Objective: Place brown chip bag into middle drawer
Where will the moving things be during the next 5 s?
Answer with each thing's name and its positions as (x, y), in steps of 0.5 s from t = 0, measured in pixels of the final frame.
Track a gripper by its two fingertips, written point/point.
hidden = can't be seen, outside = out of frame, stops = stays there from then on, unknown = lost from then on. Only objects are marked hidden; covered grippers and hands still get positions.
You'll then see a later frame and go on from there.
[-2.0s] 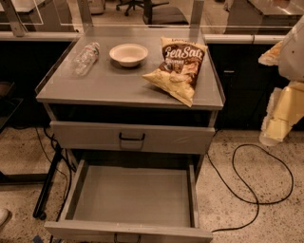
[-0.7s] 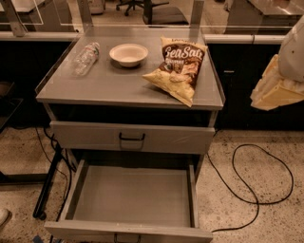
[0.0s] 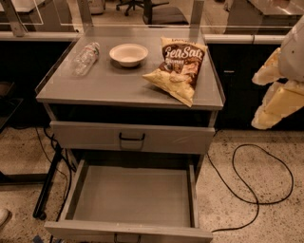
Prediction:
robot gripper: (258, 125)/(254, 80) (266, 138)/(259, 64) (252, 135)/(248, 56) (218, 112)/(219, 45) (212, 108)/(215, 43) (202, 96)/(207, 37) (193, 84)/(199, 31) (186, 82)/(192, 33) (184, 77)/(191, 30) (182, 73)/(190, 28) (177, 71)/(184, 29)

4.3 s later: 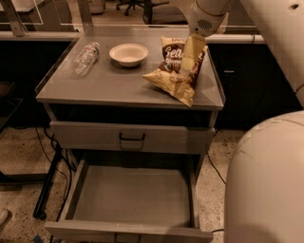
robot gripper: (184, 74)/(191, 28) (178, 72)/(186, 29) (173, 70)/(180, 29) (169, 70)/(176, 30) (175, 78)/(181, 40) (177, 79)/(184, 43) (178, 78)/(184, 50) (178, 77)/(183, 62) (178, 77)/(181, 67) (178, 73)/(182, 64) (179, 62)/(184, 55)

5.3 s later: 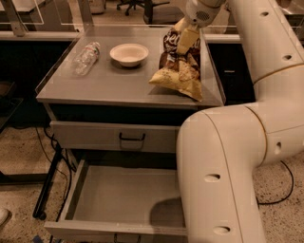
brown chip bag: (180, 61) (181, 55) (182, 49) (182, 44) (184, 46) (193, 49) (196, 58) (198, 64) (201, 79) (202, 98) (198, 105)
robot gripper: (181, 53)/(185, 46) (182, 45)/(187, 38) (184, 37)/(188, 31) (183, 31)/(188, 25) (187, 25)/(191, 20) (197, 26)/(201, 21) (200, 35)/(204, 30) (202, 44)/(206, 38) (206, 60)/(209, 54) (207, 79)/(210, 73) (205, 85)/(208, 78)

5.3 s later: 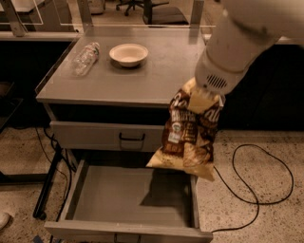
brown chip bag: (189, 130) (182, 149) (179, 156) (173, 164) (166, 173) (158, 182) (145, 189) (143, 191) (142, 192) (142, 193) (143, 197)
robot gripper: (194, 112)/(198, 105) (187, 130)/(191, 123) (184, 137)/(188, 130) (177, 146)/(181, 140) (170, 155)/(174, 150) (161, 164)/(165, 159) (148, 173)/(152, 168) (146, 175)/(150, 170) (144, 177)/(148, 172) (144, 178)/(148, 173) (145, 184)/(149, 179)

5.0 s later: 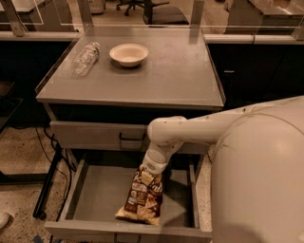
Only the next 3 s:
robot gripper: (145, 184)/(149, 179) (144, 186)/(148, 181) (143, 188)/(147, 183) (142, 189)/(146, 185) (139, 193)/(147, 183) (135, 197)/(150, 181) (132, 202)/(152, 178)

